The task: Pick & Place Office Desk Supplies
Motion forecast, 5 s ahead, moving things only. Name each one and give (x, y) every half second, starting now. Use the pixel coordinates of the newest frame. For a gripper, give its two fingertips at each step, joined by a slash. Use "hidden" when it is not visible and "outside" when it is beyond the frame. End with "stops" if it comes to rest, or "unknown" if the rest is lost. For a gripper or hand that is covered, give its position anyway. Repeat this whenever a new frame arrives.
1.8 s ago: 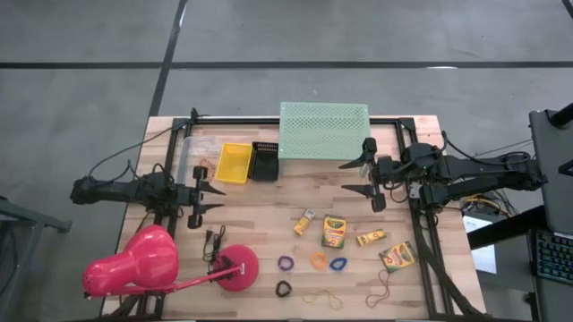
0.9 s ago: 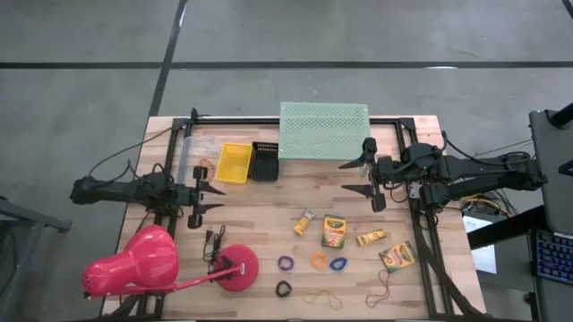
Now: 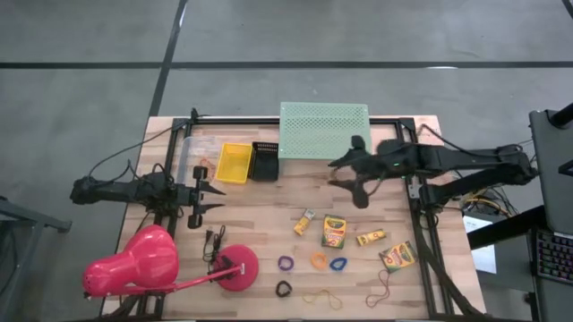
yellow rubber band: (323, 299) (323, 299) (323, 299) (323, 299) (323, 299) (323, 299) (323, 299) (323, 299) (322, 298) (320, 292) (315, 255)
robot's right gripper: (328, 184)/(328, 168) (315, 213)/(317, 198) (317, 251)/(319, 236) (323, 273)/(329, 259) (325, 284)/(328, 269) (325, 295)/(327, 279) (323, 301)/(325, 287) (326, 299)/(327, 289) (326, 293)/(326, 293) (327, 287)/(327, 287) (316, 241)/(316, 241)

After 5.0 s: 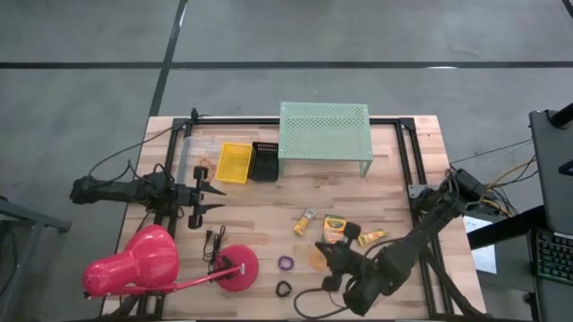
yellow rubber band: (315, 255) (289, 230) (275, 218) (263, 211) (252, 210) stops
robot's right gripper: (316, 241)/(316, 241) (288, 221)/(288, 221) (276, 206)/(276, 206) (265, 205)/(265, 205) (246, 202)/(246, 202) (247, 208)/(247, 208) (245, 211)/(247, 205) (246, 215)/(247, 205) (275, 208)/(275, 199) (290, 204)/(289, 196) (290, 204)/(289, 196)

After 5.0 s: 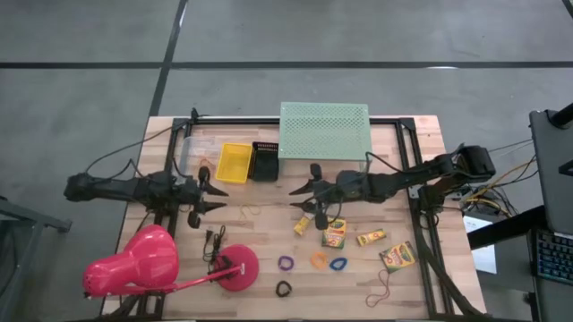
robot's left gripper: (228, 195)/(227, 204) (232, 195)/(232, 204) (236, 198)/(239, 204) (235, 202)/(239, 207) (234, 201)/(239, 206) (233, 199)/(239, 204) (240, 203)/(246, 208) (241, 203)/(247, 208) (239, 205)/(245, 209) stops

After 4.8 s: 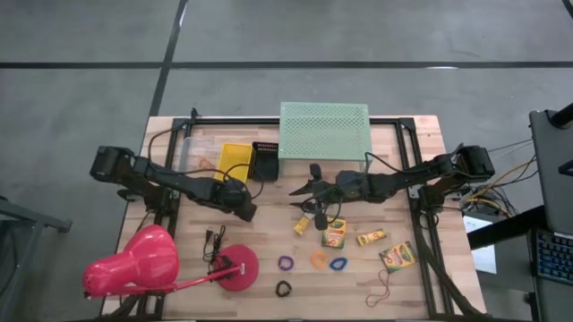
yellow rubber band: hidden hidden hidden (230, 194) (214, 185) (204, 179) (203, 178) hidden hidden hidden hidden
robot's left gripper: (236, 205)/(243, 208) (237, 205)/(241, 207) (244, 206)/(244, 206) (239, 180)/(239, 180) (208, 148)/(208, 148) (194, 151)/(194, 151) (198, 163)/(198, 163) (200, 165)/(200, 165) (203, 175)/(203, 175) (202, 176)/(204, 177) (198, 171)/(209, 174)

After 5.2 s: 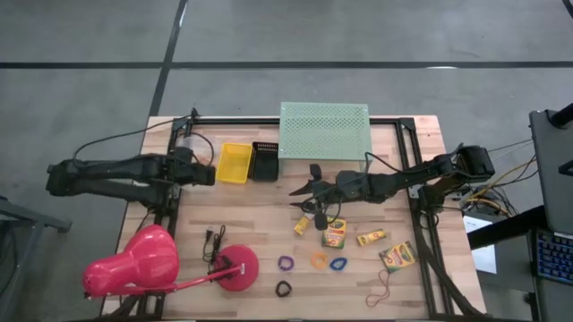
robot's left gripper: (194, 168)/(205, 169) (212, 158)/(222, 161) (252, 176)/(252, 189) (248, 176)/(248, 189) (248, 179)/(248, 192) (248, 180)/(248, 192) stops
robot's right gripper: (289, 204)/(289, 196) (289, 204)/(289, 196) (289, 204)/(289, 196) (289, 204)/(289, 196) (289, 204)/(289, 196) (289, 204)/(289, 196) (289, 204)/(289, 196) (294, 200)/(294, 193) (318, 209)/(317, 202) (343, 244)/(340, 236) (354, 250)/(356, 245)

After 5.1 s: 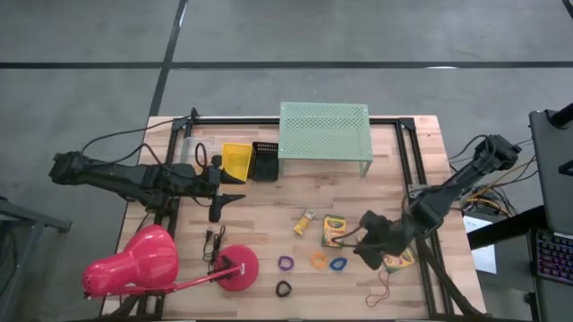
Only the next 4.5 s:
red rubber band: (380, 290) (380, 290) hidden hidden hidden hidden hidden hidden hidden (335, 267)
robot's right gripper: (355, 253)/(357, 249) (369, 276)/(374, 272) (375, 293)/(380, 288) (377, 300)/(381, 293) (378, 298)/(378, 290) (375, 297)/(375, 290) (374, 298)/(374, 298) (372, 294)/(372, 294) (363, 283)/(363, 283) (345, 266)/(345, 266)

